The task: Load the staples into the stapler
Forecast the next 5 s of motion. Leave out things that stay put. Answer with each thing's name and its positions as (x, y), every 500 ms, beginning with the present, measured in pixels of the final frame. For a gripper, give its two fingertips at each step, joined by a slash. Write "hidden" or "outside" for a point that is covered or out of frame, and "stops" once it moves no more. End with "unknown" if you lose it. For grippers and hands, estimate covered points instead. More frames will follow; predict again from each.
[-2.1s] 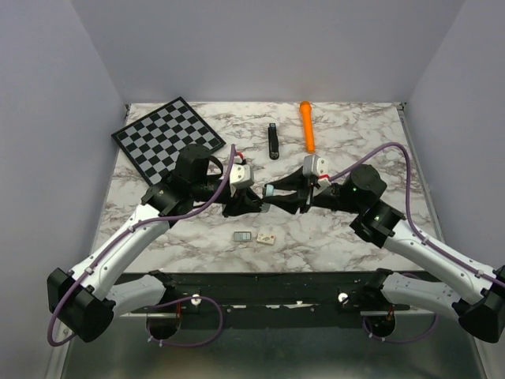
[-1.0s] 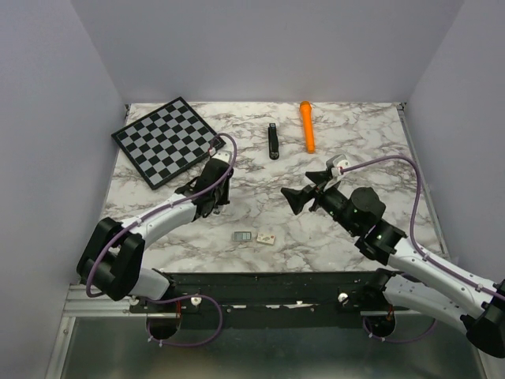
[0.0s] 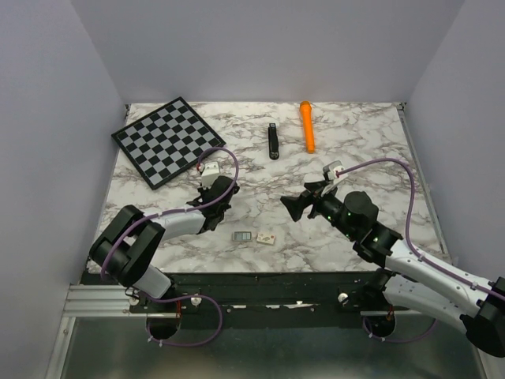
light blue and white stapler: hidden hidden (206, 199) (207, 201) (208, 201) (208, 201) (208, 201) (210, 200) (214, 198) (218, 198) (219, 199)
robot's left gripper: (216, 199)/(221, 198) (213, 200)/(224, 198) (208, 204)/(227, 199) (196, 199)/(216, 189) (180, 196)/(201, 183) (169, 206)/(192, 194) (175, 210)/(199, 200) (175, 210)/(199, 200) (187, 207)/(210, 197) (200, 206)/(217, 198) (211, 200)/(221, 195)
robot's right gripper: (282, 197)/(304, 184) (283, 198)/(304, 186) (281, 199)/(303, 188) (272, 199)/(292, 187) (235, 207)/(254, 199) (215, 217)/(228, 214) (216, 212)/(223, 211) (222, 211)/(222, 211) (225, 213)/(225, 213) stops

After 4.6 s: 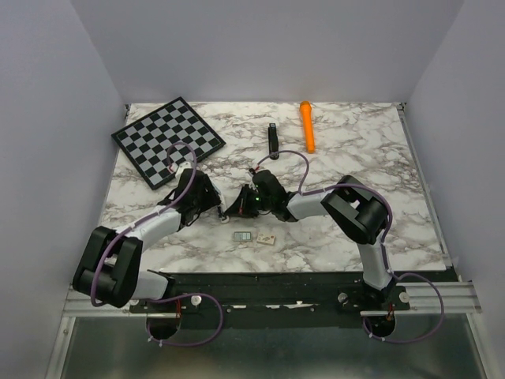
robot's left gripper: (202, 204)/(219, 196) (213, 199)/(221, 195) (217, 198)/(221, 196) (212, 196)/(217, 195) (213, 198)/(218, 197) (212, 198)/(218, 197) (207, 200)/(222, 197) (199, 185)/(224, 179) (183, 184)/(209, 179) (180, 191)/(207, 187) (180, 194)/(207, 190)
robot's right gripper: (227, 215)/(227, 215) (227, 215)/(227, 215) (227, 215)/(228, 215) (233, 212)/(242, 214) (253, 203)/(269, 204) (258, 204)/(276, 204) (259, 203)/(278, 204) (264, 189)/(287, 189) (274, 159)/(294, 160) (269, 149)/(284, 149) (275, 146)/(280, 146)

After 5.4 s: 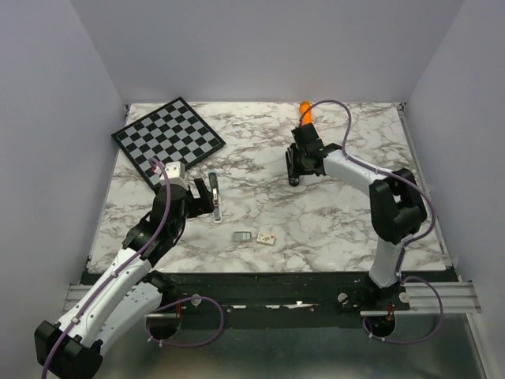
black stapler: (293, 167) (299, 195) (294, 209) (288, 210) (286, 209) (285, 208) (281, 205) stops
robot's left gripper: (185, 197)/(211, 193) (193, 194)/(218, 192) (194, 193)/(219, 192) (194, 193)/(219, 193) (189, 189)/(215, 192) (182, 187)/(209, 190) stops
robot's right gripper: (293, 172)/(299, 172) (307, 210)/(313, 210) (289, 220)/(300, 221) (275, 214)/(290, 214) (283, 214)/(295, 196) (291, 220)/(294, 199) (281, 209)/(283, 199) (275, 214)/(281, 195) (270, 211)/(270, 192) (269, 215)/(268, 199) (268, 209)/(268, 203)

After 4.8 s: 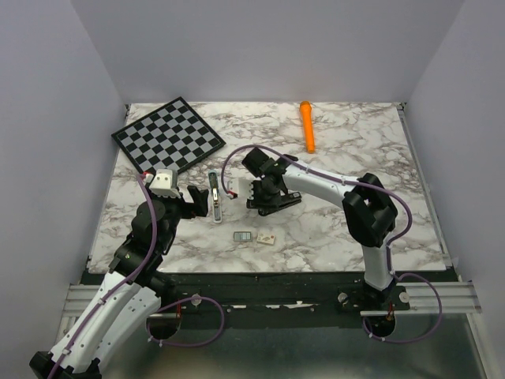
black stapler: (279, 205) (281, 202) (279, 206) (274, 208) (273, 206) (276, 200) (276, 193) (279, 186) (304, 165) (298, 149) (291, 169)
robot's left gripper: (179, 188)/(207, 189) (185, 187)/(212, 191) (222, 185)/(242, 198) (249, 188)/(259, 207) (262, 194)/(266, 201) (262, 188)/(267, 191) (254, 181)/(256, 181) (255, 174)/(259, 174) (240, 207)/(252, 206) (238, 189)/(257, 195) (259, 171)/(272, 195)
robot's right gripper: (268, 211)/(268, 201) (268, 203)/(269, 196) (272, 199)/(275, 192) (271, 205)/(273, 197) (271, 203)/(272, 195) (275, 197)/(278, 189) (284, 192)/(288, 184) (289, 180)/(294, 172) (307, 135)/(313, 126) (304, 123)/(309, 114) (292, 144)/(296, 135)

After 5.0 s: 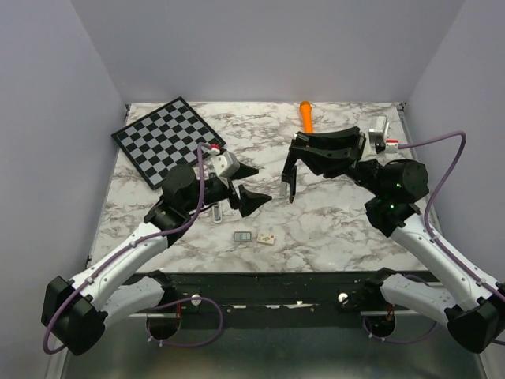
black stapler: (291, 169) (290, 185) (290, 186) (290, 188) (289, 188) (292, 188) (281, 171) (279, 166) (284, 196) (284, 200) (284, 200)
robot's left gripper: (259, 171)/(271, 195) (281, 179)/(283, 197) (288, 186)/(287, 198) (289, 191)/(288, 199) (290, 192)/(289, 201) (289, 195)/(290, 200) (276, 178)/(279, 181) (274, 171)/(279, 170) (281, 197)/(285, 195) (279, 203)/(289, 200) (268, 195)/(291, 187)
robot's right gripper: (292, 144)/(296, 134) (288, 161)/(290, 152) (287, 165)/(289, 155) (287, 166)/(288, 156) (287, 165)/(288, 156) (293, 166)/(296, 158) (312, 165)/(335, 149) (334, 166)/(361, 166) (338, 177)/(366, 178) (339, 185)/(367, 186) (331, 186)/(359, 185)

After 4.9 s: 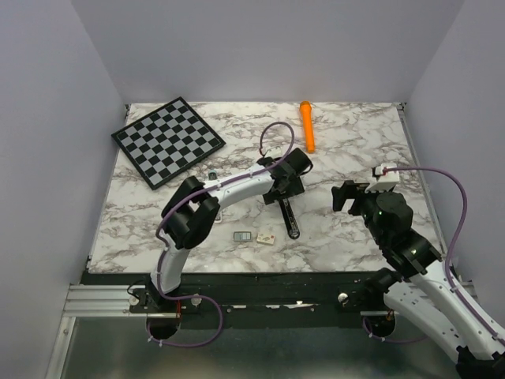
robot's left gripper: (273, 200)/(294, 192) (213, 166)/(239, 156) (167, 137)/(196, 128) (157, 146)/(186, 135) (153, 146)/(182, 134) (151, 145)/(180, 134) (155, 146)/(184, 135) (192, 176)/(218, 169) (234, 216)/(244, 217) (241, 225)/(246, 226) (242, 226)/(246, 227)
robot's right gripper: (334, 187)/(362, 186) (311, 199)/(334, 195) (262, 207)/(285, 197) (243, 234)/(256, 213) (239, 240)/(248, 217) (242, 239)/(250, 215) (242, 232)/(250, 207) (271, 212)/(291, 194) (306, 199)/(332, 192) stops

